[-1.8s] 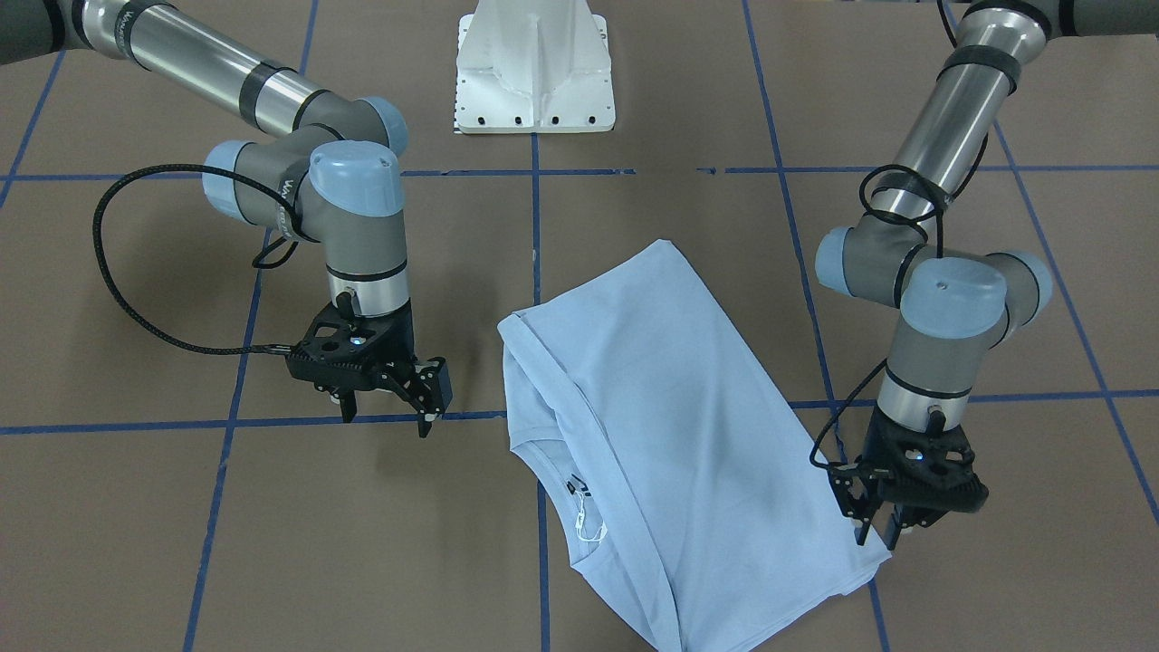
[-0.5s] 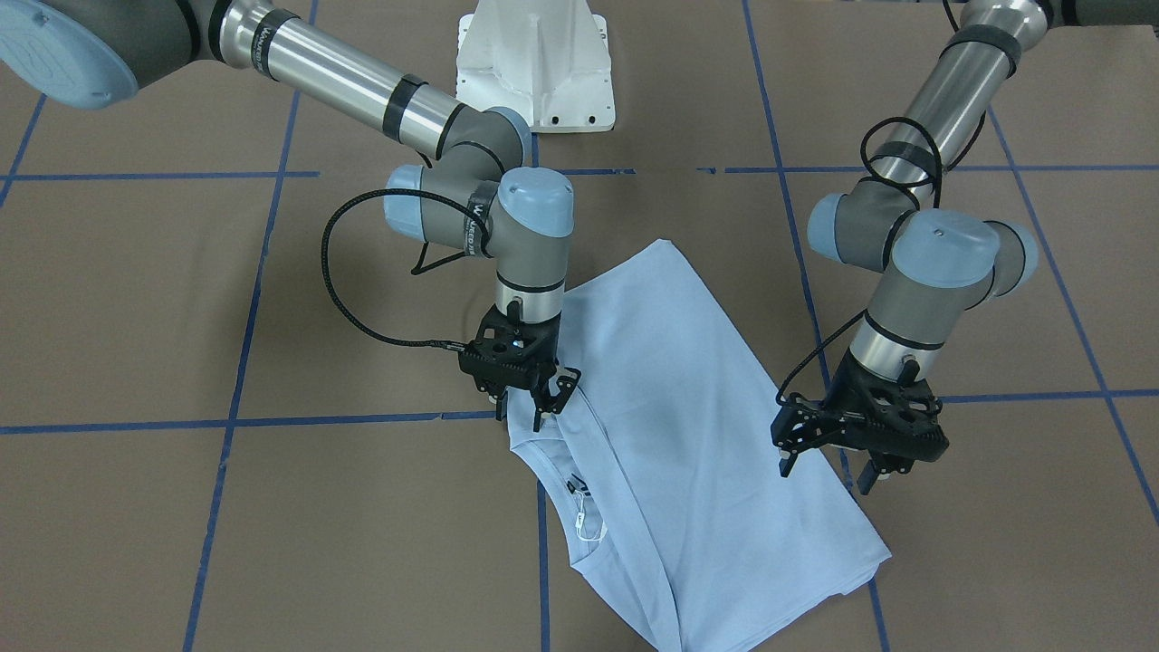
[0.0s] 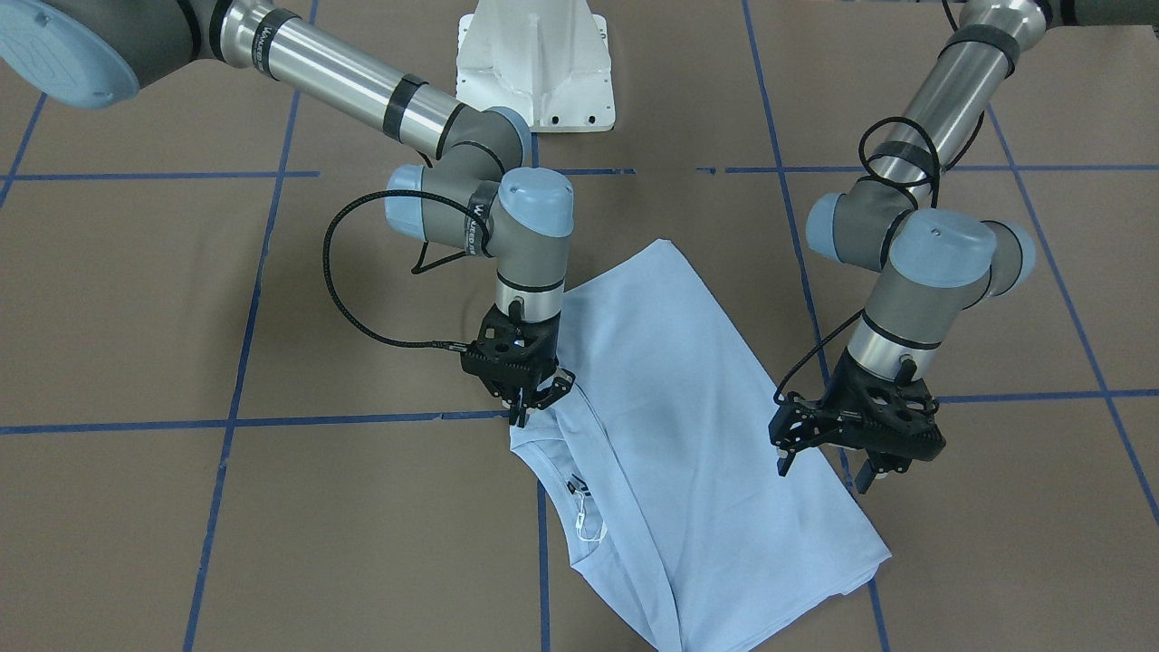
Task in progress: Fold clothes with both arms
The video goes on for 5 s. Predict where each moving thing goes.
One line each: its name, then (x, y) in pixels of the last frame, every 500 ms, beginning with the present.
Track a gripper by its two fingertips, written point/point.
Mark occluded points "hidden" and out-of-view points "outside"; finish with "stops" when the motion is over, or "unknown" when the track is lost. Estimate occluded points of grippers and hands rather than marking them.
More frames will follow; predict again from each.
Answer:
light blue shirt: (685, 456) (630, 430) (576, 404) (558, 393) (551, 388) (551, 388) (551, 388) (551, 388) (550, 387) (547, 385) (537, 380)
robot's left gripper: (854, 488)/(782, 471) (854, 486)/(782, 470) (851, 484)/(779, 468) (850, 483)/(778, 467) (849, 483)/(777, 467) (843, 480)/(772, 464) (839, 478)/(769, 462) stops
robot's right gripper: (518, 421)/(518, 421) (496, 402)/(496, 402) (447, 309)/(447, 309) (430, 279)/(418, 278) (472, 230)/(417, 234) (481, 204)/(427, 213) (463, 214)/(445, 219) (461, 214)/(449, 217) (458, 214)/(456, 215) (414, 211)/(412, 211) (402, 200)/(395, 200)

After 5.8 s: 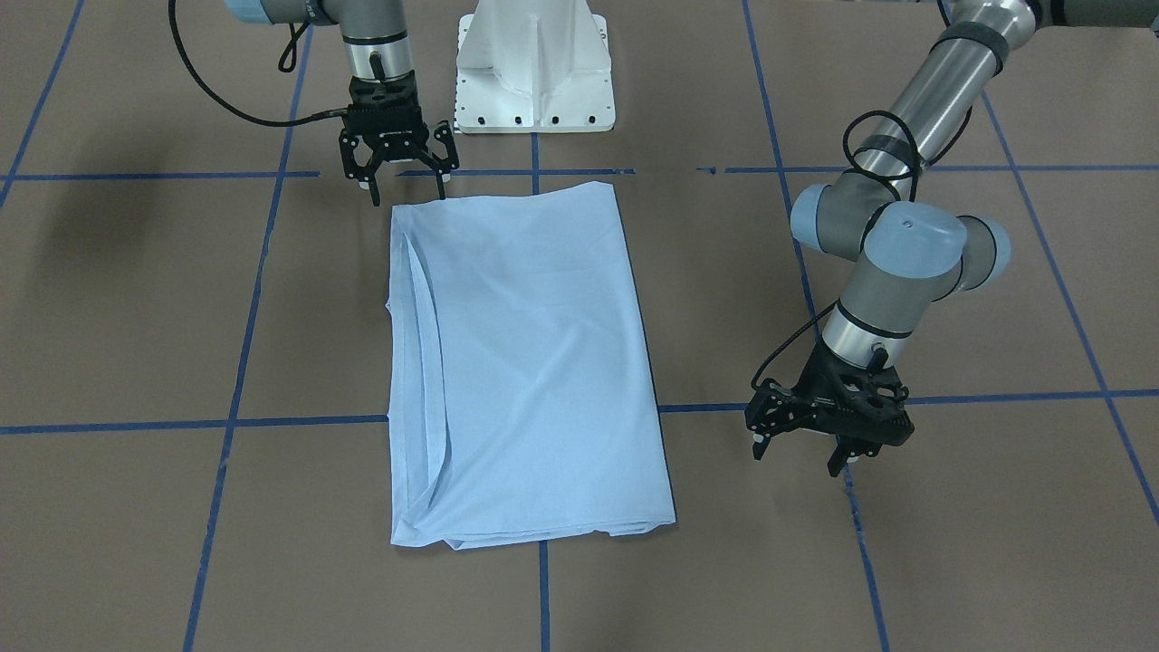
robot's left gripper: (825, 471)/(756, 455) (819, 468)/(751, 452) (816, 466)/(749, 450) (815, 466)/(747, 449) (813, 465)/(745, 448) (811, 464)/(744, 447) (806, 461)/(740, 445) (805, 461)/(739, 444) (809, 459)/(743, 442) (796, 451)/(729, 434) (730, 376)/(668, 357)
robot's right gripper: (444, 216)/(383, 223) (432, 250)/(371, 261) (421, 258)/(361, 267) (397, 270)/(335, 277) (384, 278)/(320, 283) (425, 307)/(358, 312) (429, 337)/(363, 340) (417, 348)/(351, 350) (374, 373)/(304, 375) (387, 376)/(317, 382) (414, 336)/(351, 342)

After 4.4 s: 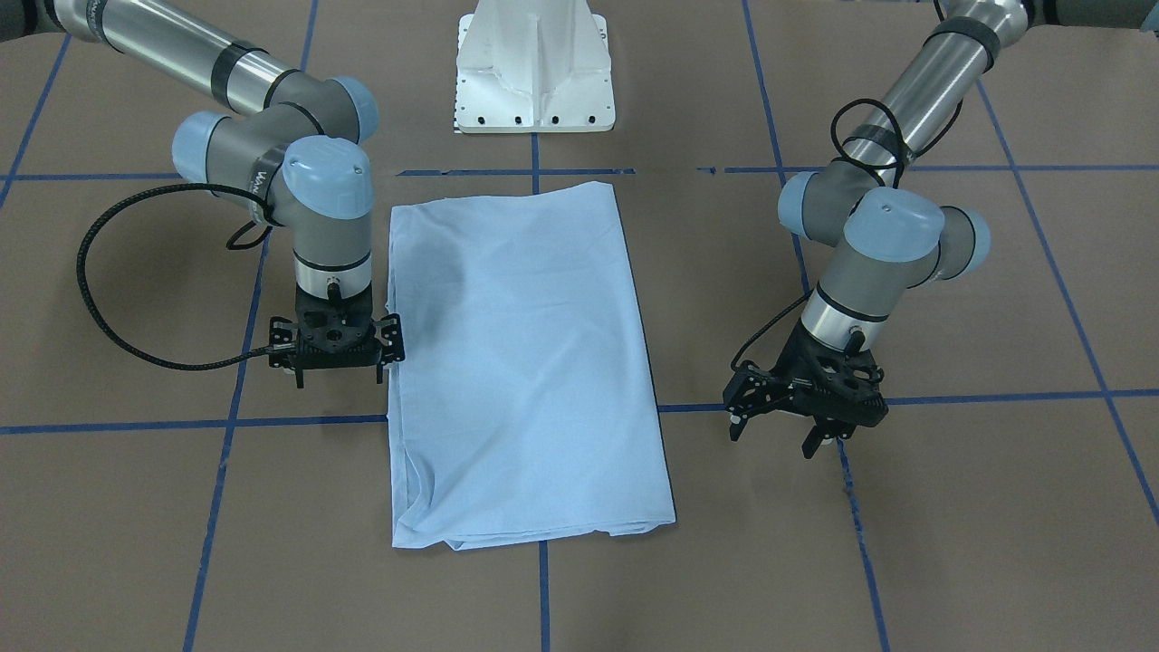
robot's left gripper: (802, 455)/(735, 438) (743, 400)/(679, 382) (689, 268)/(635, 247) (648, 200)/(606, 189) (627, 200)/(602, 196) (619, 198)/(593, 194) (609, 202)/(582, 199) (600, 201)/(586, 199) (593, 200)/(592, 199) stops
robot's right gripper: (376, 378)/(306, 382) (412, 351)/(347, 358) (419, 261)/(366, 264) (434, 220)/(389, 224) (436, 218)/(390, 222) (435, 218)/(390, 222) (436, 218)/(390, 223) (438, 217)/(393, 222) (438, 219)/(395, 221) (446, 210)/(410, 200) (447, 208)/(413, 194)

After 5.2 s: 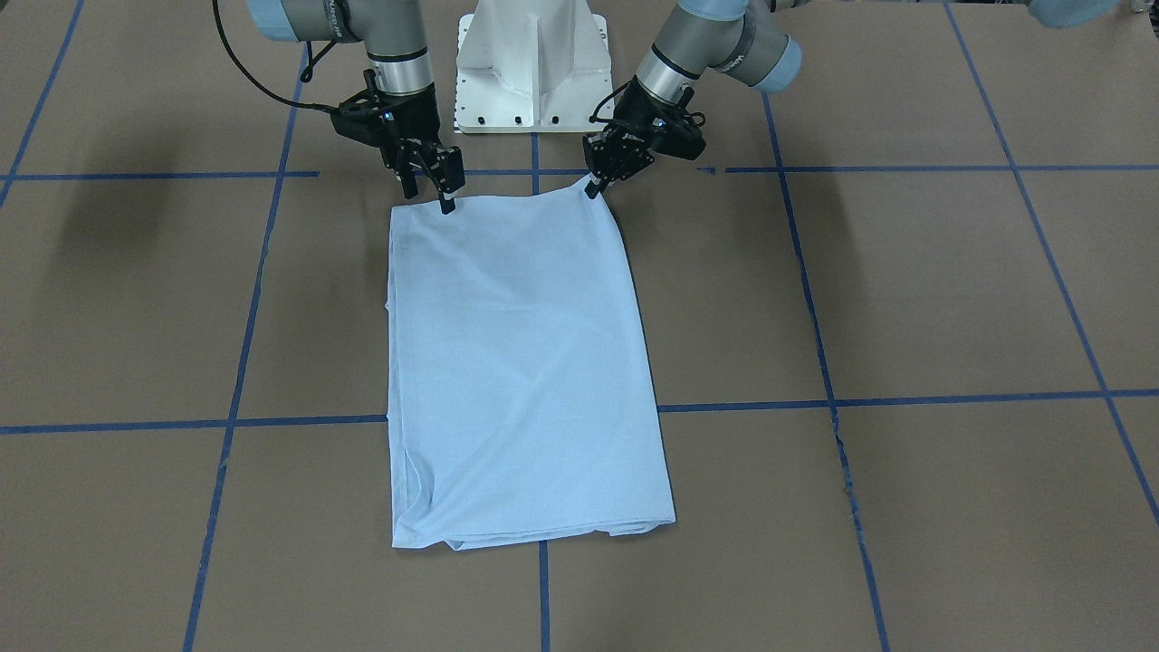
robot's right gripper: (448, 212)/(414, 198) (447, 216)/(414, 201) (460, 219)/(429, 205) (458, 222)/(440, 215) (460, 222)/(444, 215) (460, 216)/(423, 199) (465, 216)/(428, 198) (467, 219)/(433, 202) (468, 222)/(439, 207) (470, 219)/(454, 211) (462, 216)/(462, 216)

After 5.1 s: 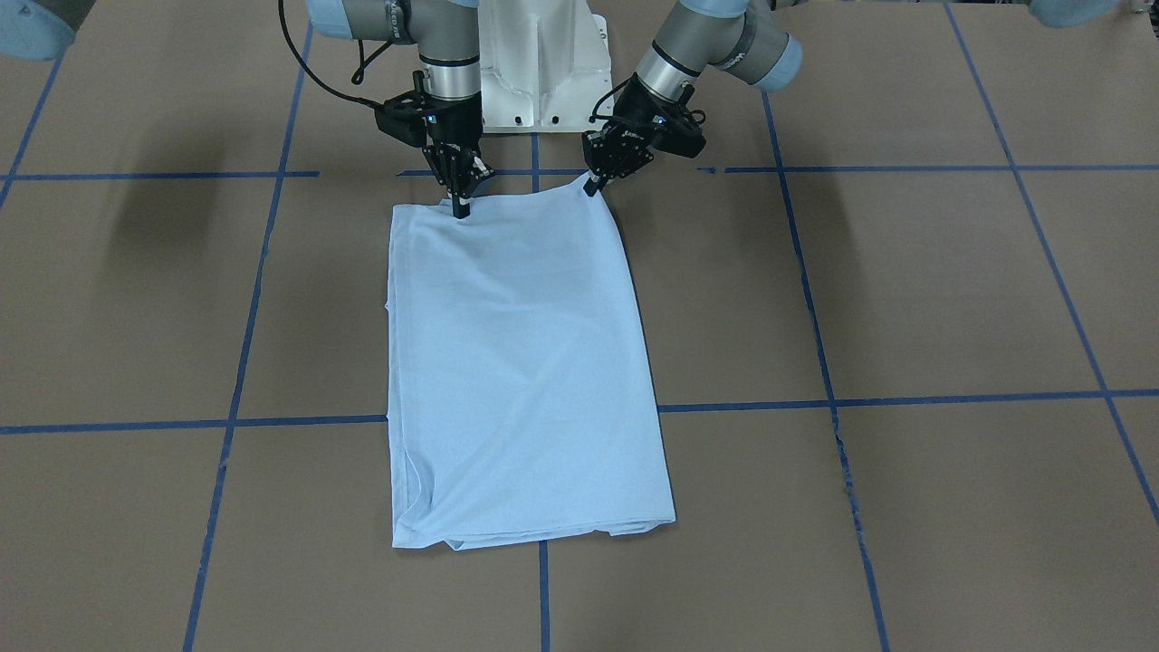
light blue shirt: (522, 373) (522, 373) (522, 373) (522, 373) (522, 373) (523, 374) (528, 345) (536, 286) (543, 250) (551, 273) (560, 318)
robot's left gripper: (589, 196)/(588, 196) (589, 196)/(588, 196) (590, 197)/(589, 197) (592, 198)/(591, 198) (593, 198)/(592, 197) (593, 198)/(592, 198) (590, 194)/(589, 194) (600, 116)/(599, 116) (611, 64)/(610, 64) (609, 101)/(608, 100) (628, 202)/(627, 202)
robot's right gripper: (461, 217)/(461, 217) (450, 226)/(440, 221) (453, 228)/(410, 209) (454, 230)/(408, 209) (453, 230)/(415, 213) (446, 227)/(435, 221) (448, 221)/(447, 220) (449, 168)/(447, 167) (439, 111)/(437, 110) (455, 160)/(453, 159) (470, 270)/(468, 269)

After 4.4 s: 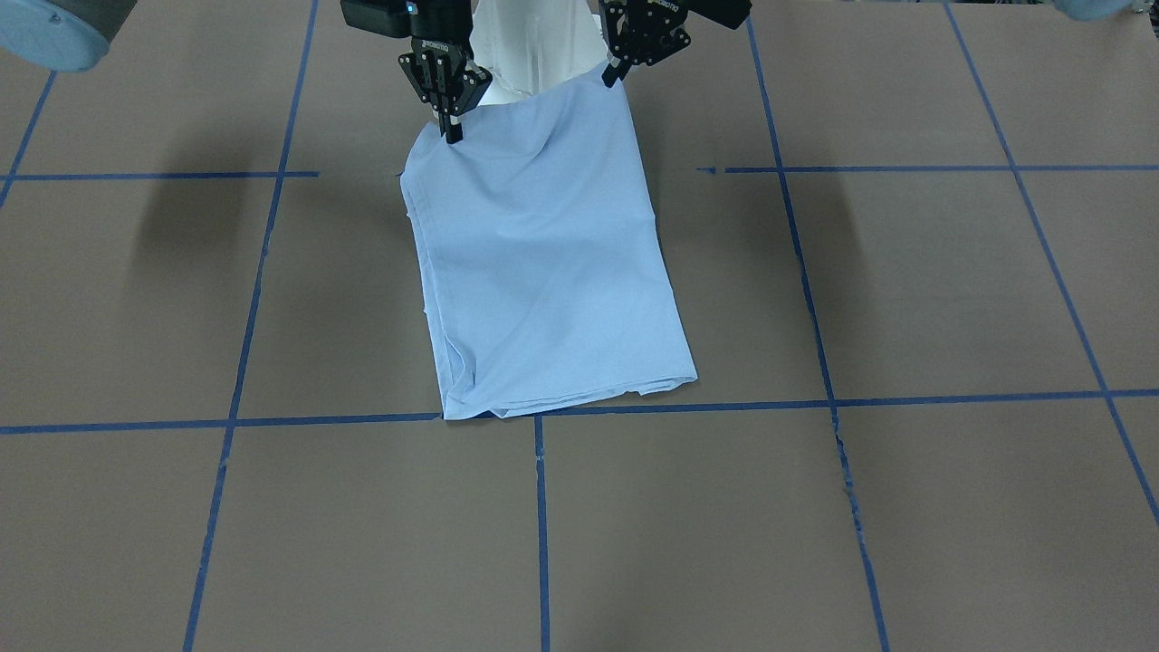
light blue shirt: (549, 264) (558, 309) (562, 330) (564, 337) (565, 342) stops
robot's left gripper: (608, 88)/(607, 88) (621, 180)/(620, 179) (653, 288)/(652, 288) (672, 354)/(671, 354) (679, 363)/(677, 363) (691, 353)/(652, 352) (700, 344)/(637, 340) stops
robot's right gripper: (454, 146)/(452, 145) (465, 251)/(463, 250) (486, 318)/(484, 317) (492, 361)/(490, 360) (493, 381)/(491, 380) (519, 384)/(477, 373) (541, 347)/(478, 342) (541, 343)/(478, 342) (502, 401)/(436, 396) (446, 489)/(372, 485) (472, 486)/(395, 486)

